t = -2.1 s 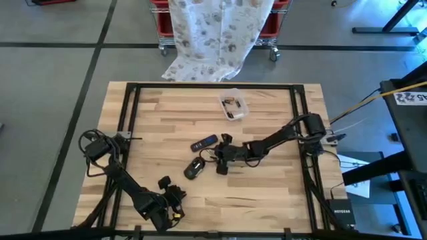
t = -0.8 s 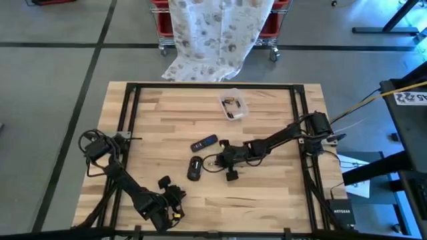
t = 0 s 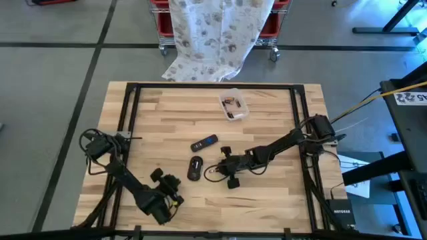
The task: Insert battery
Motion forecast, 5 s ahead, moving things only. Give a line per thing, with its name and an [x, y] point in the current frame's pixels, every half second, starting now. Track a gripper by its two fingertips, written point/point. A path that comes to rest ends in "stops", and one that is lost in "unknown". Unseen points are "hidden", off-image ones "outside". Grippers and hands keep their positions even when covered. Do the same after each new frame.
left gripper: [179, 179]/[181, 181] [188, 178]/[190, 180] [193, 178]/[196, 180] [189, 181]/[192, 184] stops
right gripper: [216, 167]/[216, 171] [216, 167]/[216, 170] [216, 167]/[217, 170] [218, 166]/[218, 169] [215, 164]/[217, 167] [210, 165]/[213, 168] [212, 166]/[214, 170] [217, 167]/[218, 171] [226, 171]/[226, 176] [225, 174]/[224, 181] [222, 176]/[218, 187]

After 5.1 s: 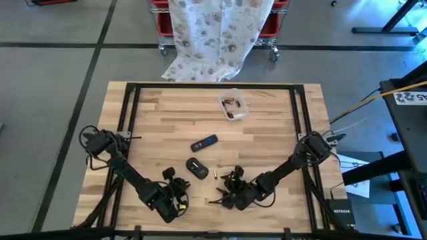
left gripper: [188, 182]/[190, 185] [189, 183]/[191, 185] [181, 175]/[183, 178] [188, 166]/[189, 169] [196, 162]/[197, 166] [200, 164]/[201, 168] [200, 168]/[201, 171] [197, 173]/[199, 176] [189, 173]/[191, 176] [198, 169]/[200, 172] [202, 170]/[204, 172]
right gripper: [221, 177]/[217, 188] [214, 172]/[211, 179] [218, 170]/[218, 173] [208, 168]/[208, 171] [201, 166]/[201, 170] [198, 163]/[199, 170] [197, 163]/[198, 172] [197, 166]/[199, 174] stops

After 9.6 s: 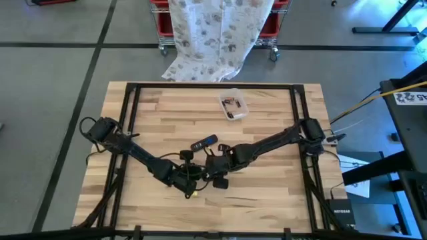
left gripper: [204, 167]/[205, 171] [203, 168]/[204, 171] [207, 171]/[209, 173] [210, 169]/[211, 172] [208, 168]/[210, 171] [206, 168]/[207, 171] [206, 169]/[207, 172] [209, 168]/[210, 172] [212, 167]/[213, 170] [216, 165]/[217, 169] [218, 167]/[219, 171]

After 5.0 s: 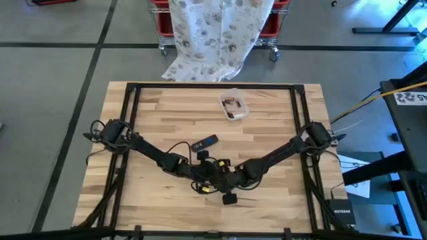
black wireless mouse: [215, 171] [217, 175] [217, 175] [216, 176] [215, 177] [215, 178] [214, 179] [213, 179] [213, 179] [213, 177] [214, 176]
left gripper: [218, 167]/[219, 171] [218, 171]/[219, 174] [216, 171]/[218, 174] [212, 172]/[214, 175] [207, 175]/[209, 178] [202, 178]/[203, 181] [197, 181]/[198, 183] [194, 180]/[195, 182] [198, 173]/[199, 175] [204, 172]/[206, 175] [206, 171]/[208, 174]
right gripper: [211, 171]/[210, 179] [215, 170]/[213, 180] [214, 171]/[213, 181] [214, 171]/[212, 181] [214, 171]/[212, 181] [215, 171]/[211, 180] [215, 172]/[210, 179] [230, 184]/[224, 194] [223, 175]/[218, 193] [220, 175]/[215, 187] [217, 173]/[214, 184]

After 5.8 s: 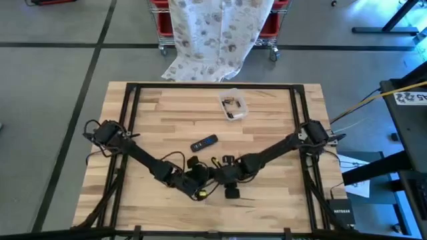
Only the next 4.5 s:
left gripper: [209, 169]/[211, 172] [208, 165]/[209, 169] [195, 163]/[195, 165] [186, 147]/[186, 149] [177, 133]/[177, 135] [168, 132]/[168, 134] [166, 129]/[166, 131] stops
right gripper: [212, 169]/[212, 179] [219, 165]/[220, 175] [240, 152]/[240, 162] [255, 144]/[256, 152] [265, 138]/[267, 144] [263, 134]/[264, 141] stops

